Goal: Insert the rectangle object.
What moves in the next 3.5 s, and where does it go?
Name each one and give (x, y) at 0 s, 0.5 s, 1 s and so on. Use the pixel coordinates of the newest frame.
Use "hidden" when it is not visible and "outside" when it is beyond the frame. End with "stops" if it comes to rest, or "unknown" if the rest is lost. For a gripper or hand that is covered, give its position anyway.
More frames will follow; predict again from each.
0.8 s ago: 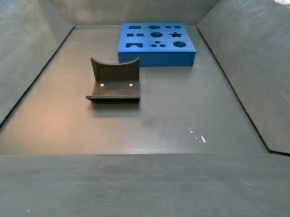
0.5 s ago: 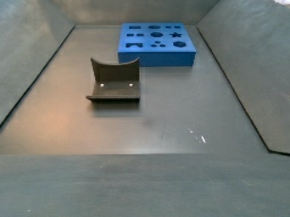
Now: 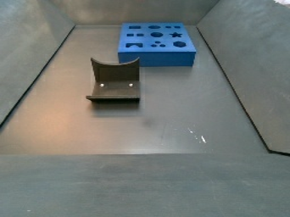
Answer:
red rectangular peg: hidden (135, 1) (137, 4) (138, 7) (140, 10) (134, 10) (135, 14) (137, 17)

